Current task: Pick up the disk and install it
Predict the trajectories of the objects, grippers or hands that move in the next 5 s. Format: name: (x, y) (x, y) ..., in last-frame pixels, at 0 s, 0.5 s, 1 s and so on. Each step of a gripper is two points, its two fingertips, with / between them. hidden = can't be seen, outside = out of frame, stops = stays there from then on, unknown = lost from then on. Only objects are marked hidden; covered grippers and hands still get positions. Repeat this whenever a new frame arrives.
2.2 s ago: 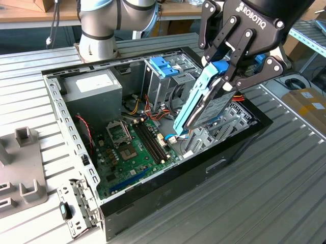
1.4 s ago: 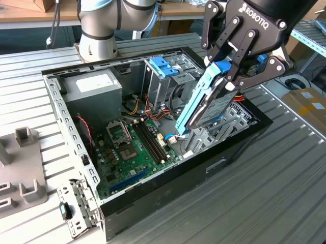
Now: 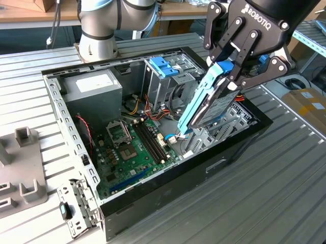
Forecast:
gripper: (210, 82)/(221, 95) (210, 82)/(221, 94) (211, 82)/(222, 94) (212, 82)/(223, 94) (212, 82)/(223, 94) (213, 82)/(224, 94) (214, 82)/(225, 94) stops

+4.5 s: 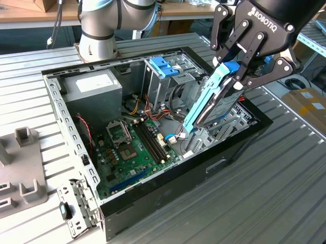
hard disk in blue caddy: (225, 94) (226, 93) (226, 93) (227, 93) (228, 93) (230, 93) (231, 93) (233, 92) (234, 92) (236, 92) (237, 91)
gripper: (216, 82)/(226, 94) (216, 82)/(227, 94) (217, 82)/(228, 94) (218, 82)/(229, 93) (220, 82)/(230, 93) (221, 81)/(231, 93) (223, 81)/(233, 93) (224, 81)/(235, 92) (226, 81)/(236, 92) (227, 81)/(238, 92) (229, 80)/(239, 91)

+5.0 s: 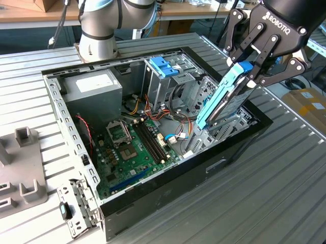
hard disk in blue caddy: (237, 91) (238, 91) (239, 91) (241, 91) (242, 91) (243, 90) (245, 90) (247, 89) (248, 89) (250, 89) (252, 88)
gripper: (229, 80)/(239, 91) (230, 80)/(240, 91) (231, 80)/(241, 91) (232, 80)/(243, 91) (234, 80)/(244, 90) (235, 79)/(246, 90) (237, 79)/(248, 89) (239, 78)/(249, 89) (241, 78)/(251, 89) (243, 78)/(253, 88) (244, 77)/(254, 87)

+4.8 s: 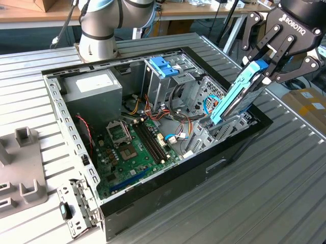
hard disk in blue caddy: (251, 88) (252, 88) (253, 87) (254, 87) (255, 87) (254, 88) (252, 88) (249, 88) (246, 89) (242, 90) (240, 91)
gripper: (244, 77)/(254, 88) (245, 77)/(255, 87) (246, 77)/(256, 87) (247, 76)/(257, 87) (248, 76)/(257, 87) (246, 77)/(256, 87) (245, 78)/(255, 88) (241, 78)/(252, 88) (237, 78)/(247, 88) (234, 79)/(244, 89) (233, 81)/(242, 91)

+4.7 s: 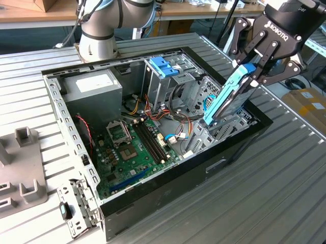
hard disk in blue caddy: (240, 90) (239, 91) (238, 91) (236, 92) (234, 93) (234, 94) (234, 94) (234, 95) (234, 96) (233, 98) (232, 99)
gripper: (234, 80)/(243, 90) (233, 81)/(242, 91) (232, 82)/(241, 92) (229, 81)/(238, 91) (228, 82)/(237, 92) (228, 83)/(237, 93) (228, 84)/(237, 94) (228, 85)/(237, 95) (227, 86)/(236, 96) (227, 88)/(235, 98) (226, 89)/(234, 99)

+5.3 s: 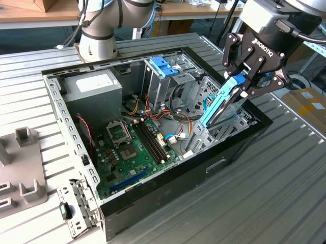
hard disk in blue caddy: (232, 100) (231, 100) (231, 101) (230, 101) (230, 102) (230, 103) (229, 103) stops

